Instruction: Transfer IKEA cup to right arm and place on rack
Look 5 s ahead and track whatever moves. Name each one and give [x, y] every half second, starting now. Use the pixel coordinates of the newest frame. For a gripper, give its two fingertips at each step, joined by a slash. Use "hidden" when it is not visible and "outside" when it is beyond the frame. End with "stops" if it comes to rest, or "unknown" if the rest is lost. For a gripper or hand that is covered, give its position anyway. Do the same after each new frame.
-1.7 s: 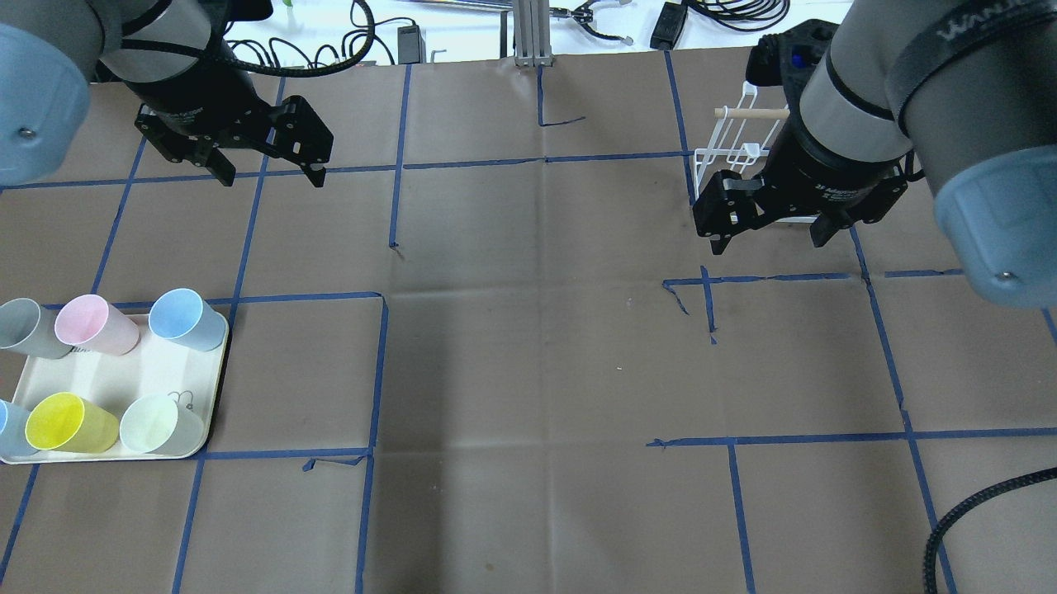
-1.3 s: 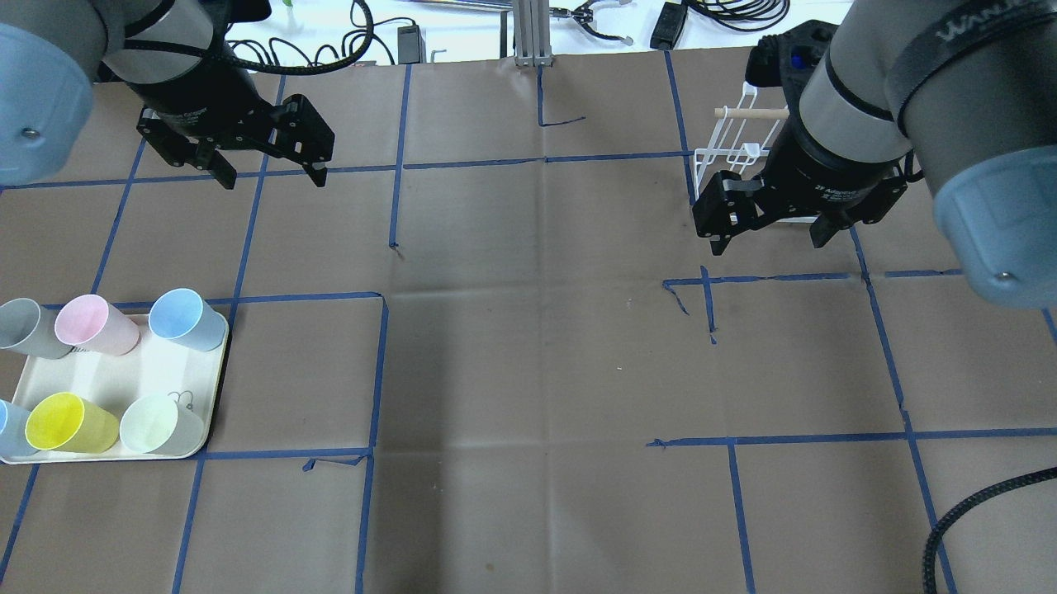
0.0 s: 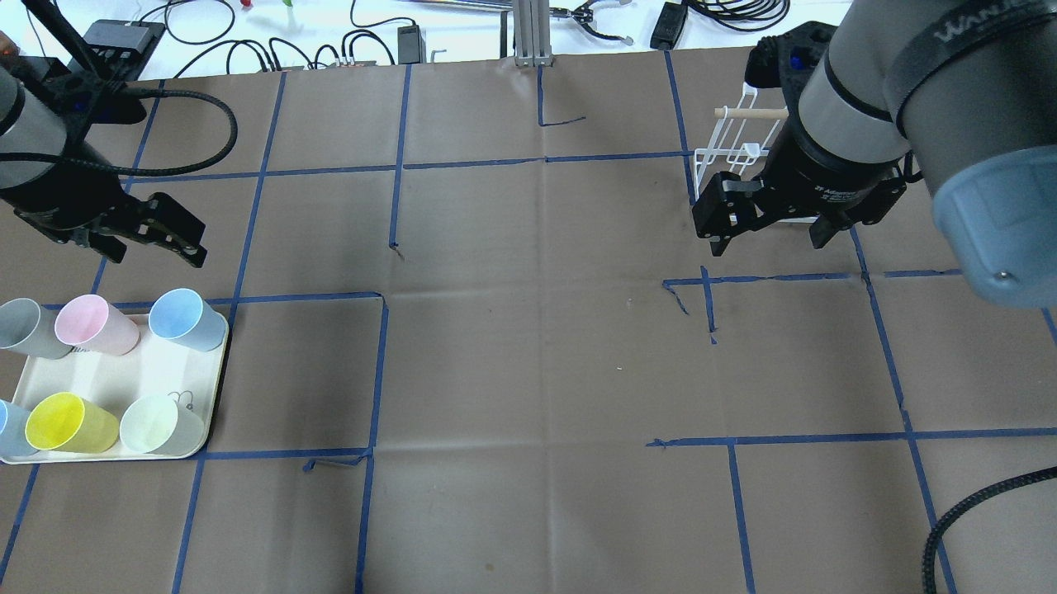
light blue cup: [188, 320] [188, 320] [188, 320] [188, 320] [188, 320] [188, 320] [188, 323] [176, 316] [142, 284] [108, 223] [141, 159]
robot's left gripper: [126, 256]/[200, 260] [86, 269]/[157, 273] [125, 280]/[189, 279] [158, 312]/[219, 310] [173, 322]/[232, 321] [174, 326]/[232, 324] [182, 323]/[224, 322] [195, 317]/[196, 317] [164, 285]/[166, 285] [112, 210]/[113, 210] [159, 149]/[161, 149]

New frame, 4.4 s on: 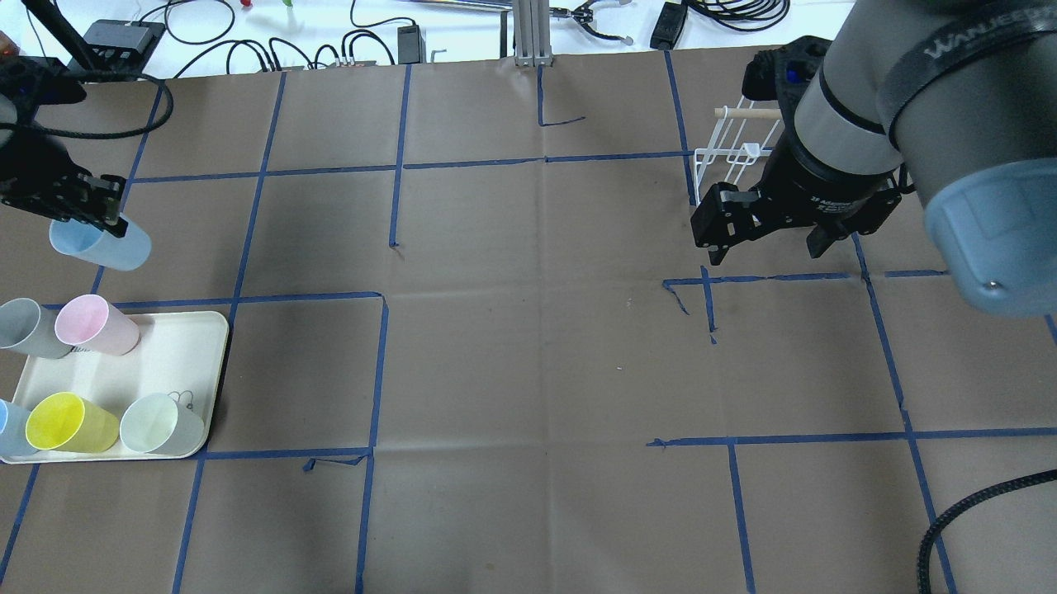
light blue cup: [101, 241] [128, 176] [192, 121] [260, 74] [340, 68] [399, 80] [449, 92] [474, 102] [491, 108] stops
robot's left gripper: [120, 231]/[122, 231] [139, 166]/[140, 166] [207, 115]/[208, 115] [267, 73]/[268, 74] [347, 80]/[349, 81] [418, 93]/[420, 93] [453, 114]/[455, 114] [478, 124]/[479, 125] [494, 129]/[495, 129] stops
robot's right gripper: [716, 257]/[805, 251] [716, 257]/[805, 251] [716, 257]/[805, 251] [708, 227]/[796, 223] [648, 152]/[724, 168] [597, 99]/[651, 149] [594, 91]/[619, 161] [583, 96]/[602, 168] [557, 86]/[575, 158] [527, 80]/[539, 156] [512, 72]/[521, 147]

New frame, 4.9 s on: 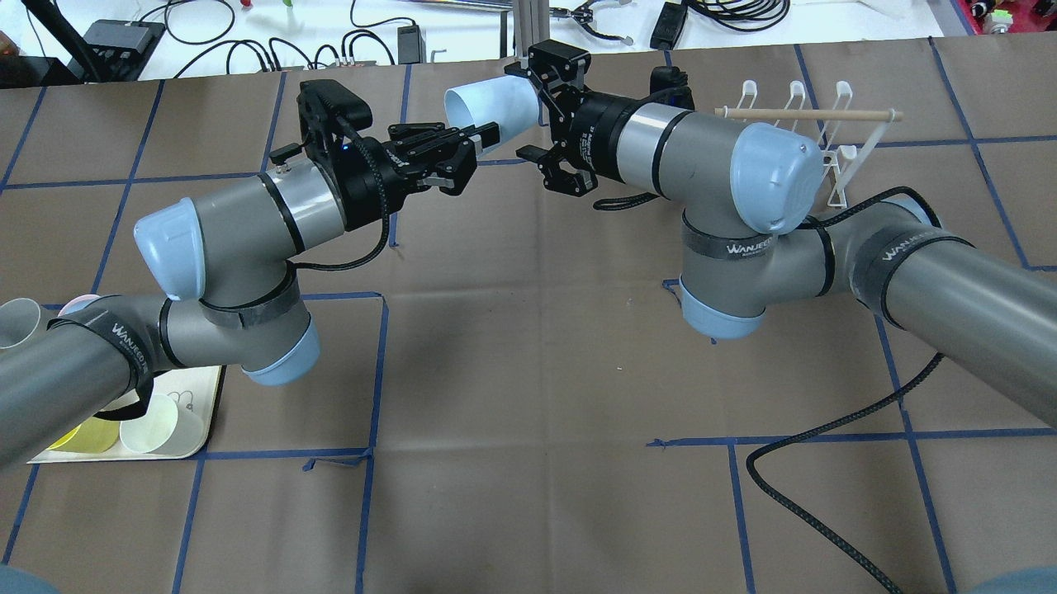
light blue cup: [492, 109] [492, 109] [492, 109] [492, 109] [492, 109] [491, 109] [508, 98] [543, 75] [603, 48] hidden hidden
robot's left gripper: [495, 129]/[496, 129] [495, 129]/[497, 129] [495, 129]/[496, 129] [495, 127]/[496, 128] [494, 123]/[496, 125] [479, 113]/[506, 128] [449, 102]/[496, 127] [382, 90]/[426, 110] [331, 80]/[380, 77] [302, 98]/[362, 80] [273, 156]/[349, 144]
robot's right gripper: [512, 72]/[522, 148] [510, 72]/[519, 147] [498, 74]/[508, 149] [494, 77]/[505, 144] [493, 77]/[502, 138] [492, 76]/[501, 132] [494, 69]/[502, 125] [524, 41]/[535, 94] [597, 14]/[621, 52] outside/[720, 3] outside

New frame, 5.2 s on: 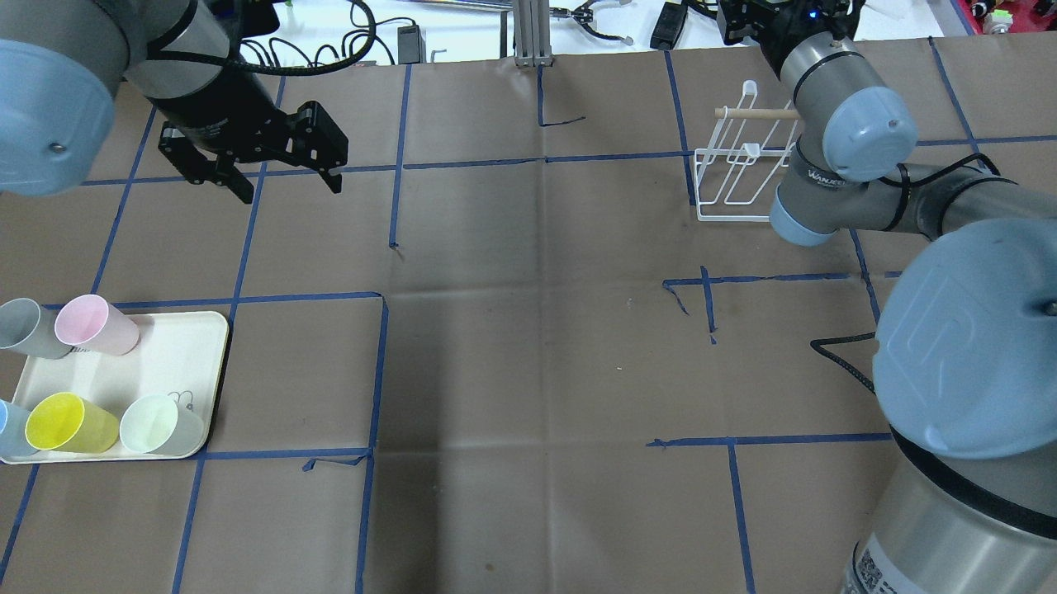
light blue cup: hidden [758, 10] [758, 27] [757, 42] [747, 87] [742, 112] [743, 111] [743, 111] hidden hidden [743, 111]
robot's left gripper: [256, 196]/[336, 186] [242, 241]/[326, 231] [218, 265]/[303, 257] [116, 328]/[200, 320] [61, 382]/[143, 380] [62, 394]/[139, 396] [121, 406]/[190, 407] [143, 405]/[207, 405] [150, 428]/[212, 425] [154, 430]/[209, 427] [179, 430]/[182, 430]
robot's right gripper: outside [732, 11]/[779, 4] [731, 33]/[777, 26] [730, 45]/[775, 39] [728, 50]/[774, 45] [723, 49]/[784, 42] [726, 5]/outside outside outside outside/[584, 16] outside/[575, 23]

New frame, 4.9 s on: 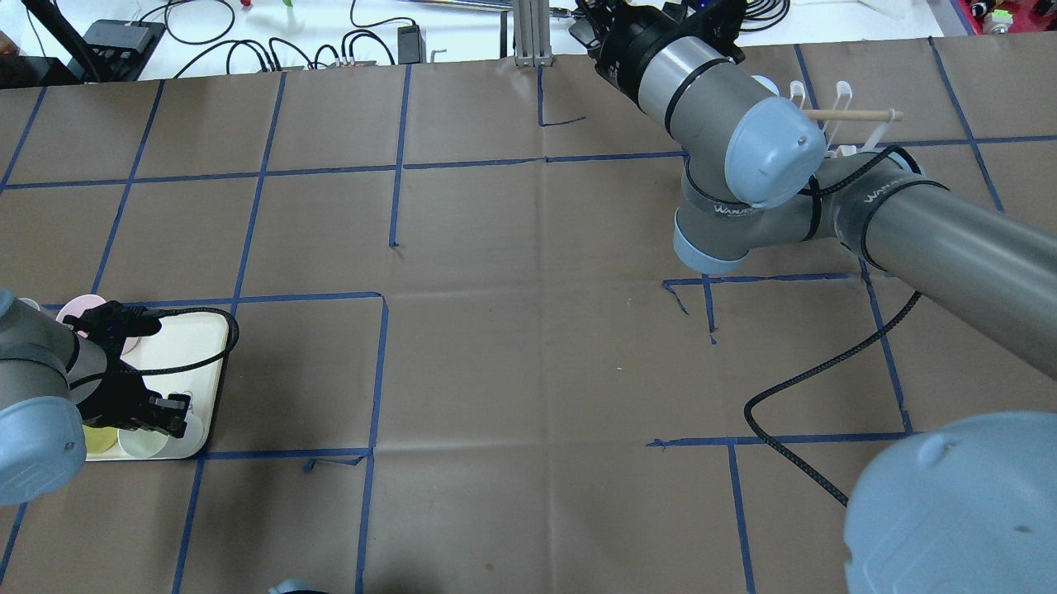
pale greenish-white cup: [160, 429] [125, 394] [98, 342] [92, 241] [129, 155] [207, 84] [261, 52] [319, 59] [384, 101] [427, 111] [450, 111]
robot's left gripper: [178, 431]/[184, 430] [161, 416]/[163, 416] [105, 342]/[107, 342] [75, 236]/[77, 236] [137, 140]/[138, 140] [206, 83]/[207, 83] [259, 66]/[259, 67] [317, 81]/[318, 82] [382, 131]/[383, 132] [438, 140]/[439, 141] [452, 134]/[453, 135]
robot's right gripper: outside/[575, 23] outside/[572, 27] outside/[563, 43] outside/[551, 60] outside/[543, 68] outside/[540, 69] [517, 20]/[531, 90] [512, 67]/[528, 134] [522, 83]/[534, 149] [526, 83]/[537, 148] [522, 73]/[529, 142]

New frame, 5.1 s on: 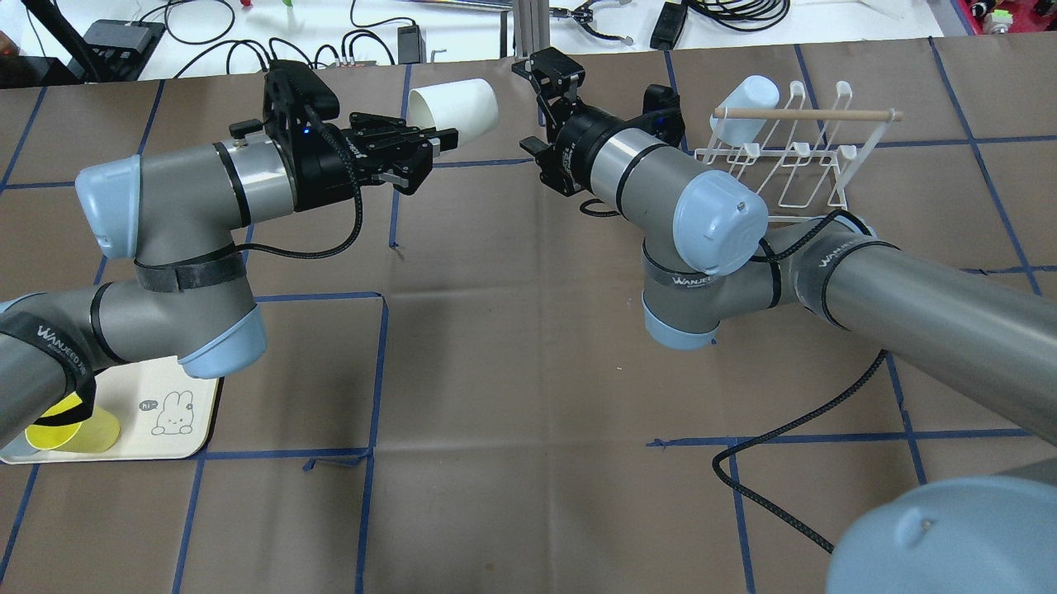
pale greenish-white cup: [453, 111] [457, 112] [461, 114] [461, 114] [461, 114] [460, 114] [458, 115] [457, 116] [456, 117] [461, 115] [519, 85]
robot's left gripper: [455, 135]/[456, 136] [461, 137]/[463, 138] [462, 137]/[463, 138] [462, 137]/[463, 138] [462, 137]/[463, 138] [462, 137]/[463, 138] [461, 136]/[462, 137] [458, 133]/[461, 135] [439, 123]/[469, 147] [370, 96]/[414, 126] [291, 92]/[339, 109]
robot's right gripper: [520, 69]/[526, 138] [504, 64]/[510, 135] [492, 71]/[499, 141] [483, 74]/[489, 145] [472, 73]/[479, 143] [469, 72]/[476, 141] [464, 80]/[470, 135] [460, 84]/[466, 135] [460, 84]/[466, 136] [465, 79]/[472, 130] [516, 48]/[525, 98]

